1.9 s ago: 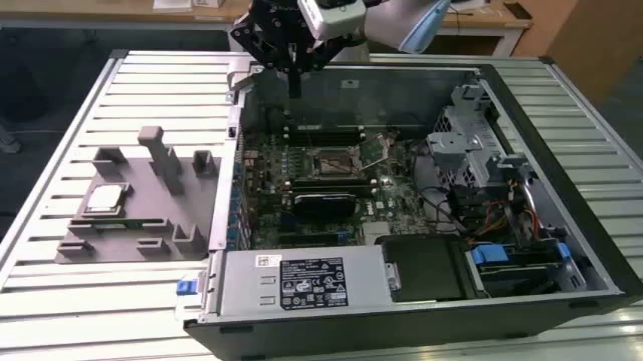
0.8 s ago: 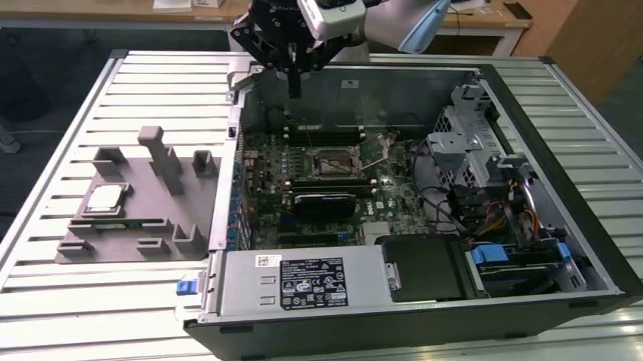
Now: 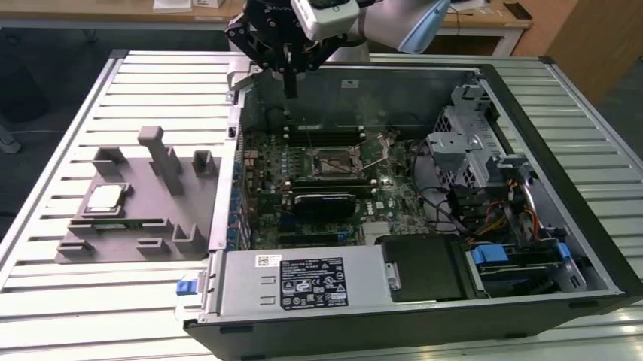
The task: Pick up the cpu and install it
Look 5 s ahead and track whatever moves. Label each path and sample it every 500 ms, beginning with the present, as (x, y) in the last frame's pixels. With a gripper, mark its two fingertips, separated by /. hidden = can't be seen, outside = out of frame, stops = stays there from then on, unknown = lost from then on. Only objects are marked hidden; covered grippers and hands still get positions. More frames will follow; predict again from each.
gripper: (293, 101)/(292, 101) (289, 101)/(289, 101) (283, 101)/(283, 101) (277, 101)/(277, 101) (271, 101)/(271, 101) (266, 101)/(266, 101) (261, 101)/(260, 101) (255, 101)/(254, 101) (249, 101)/(248, 101) (243, 101)/(242, 101) (236, 101)/(236, 101)

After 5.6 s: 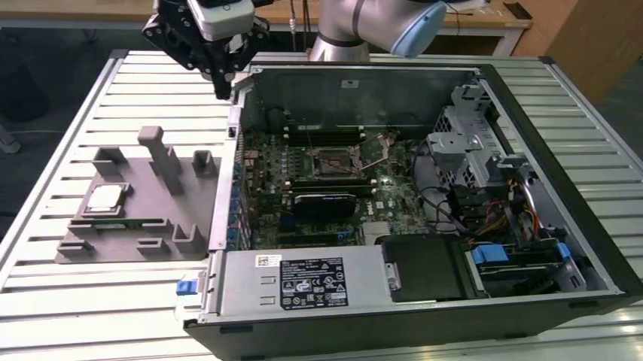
gripper: (228, 101)/(228, 101) (223, 101)/(222, 101) (217, 101)/(217, 101) (211, 101)/(210, 101) (204, 102)/(204, 102) (199, 102)/(198, 102) (193, 102)/(193, 102) (187, 102)/(186, 102) (181, 102)/(181, 102) (175, 102)/(175, 102) (168, 102)/(168, 102)

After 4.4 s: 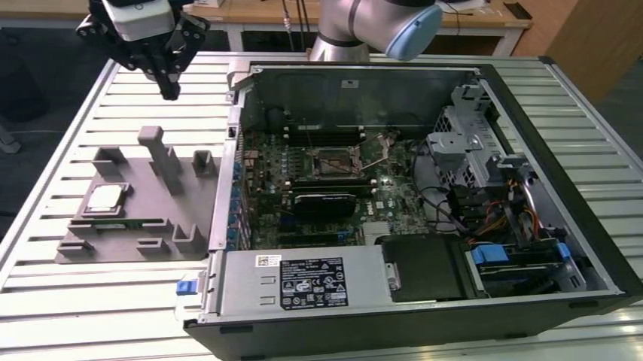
gripper: (176, 102)/(176, 102) (170, 102)/(169, 102) (162, 102)/(162, 102) (155, 102)/(155, 102) (148, 102)/(147, 102) (140, 102)/(140, 102) (133, 102)/(133, 102) (126, 103)/(125, 103) (120, 103)/(119, 103) (115, 103)/(114, 103) (110, 104)/(110, 104)

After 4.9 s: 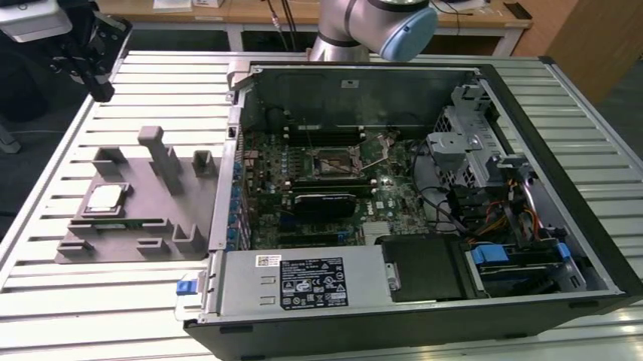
gripper: (111, 104)/(110, 104) (109, 107)/(109, 107) (110, 110)/(109, 110) (111, 114)/(111, 114) (112, 118)/(112, 118) (113, 122)/(113, 122) (113, 124)/(113, 124) (114, 126)/(113, 126) (115, 130)/(114, 130) (115, 134)/(115, 134) (114, 139)/(113, 139)

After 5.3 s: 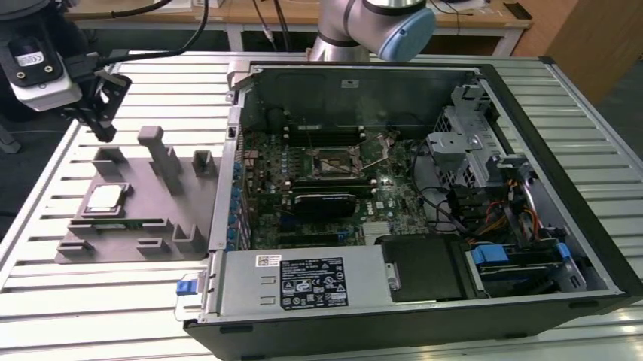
gripper: (114, 142)/(113, 142) (114, 146)/(114, 146) (115, 150)/(115, 150) (116, 150)/(115, 150) (115, 150)/(115, 150) (114, 151)/(114, 151) (114, 153)/(113, 153) (112, 156)/(112, 155) (110, 158)/(110, 158) (108, 159)/(107, 159) (105, 161)/(105, 161)

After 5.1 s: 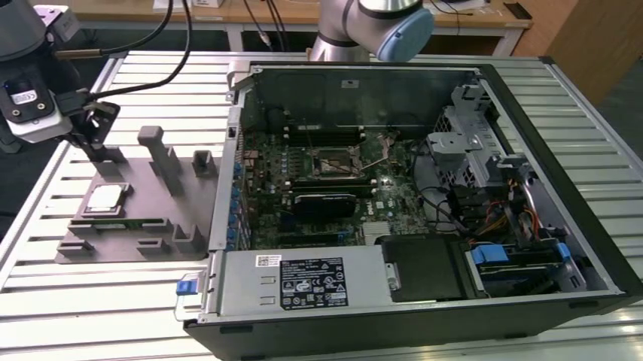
gripper: (105, 161)/(104, 161) (102, 163)/(102, 163) (100, 166)/(100, 166) (99, 169)/(98, 169) (98, 173)/(98, 173) (99, 177)/(99, 177) (100, 182)/(100, 182) (101, 186)/(101, 186) (102, 190)/(102, 190) (103, 194)/(103, 193) (104, 197)/(103, 197)

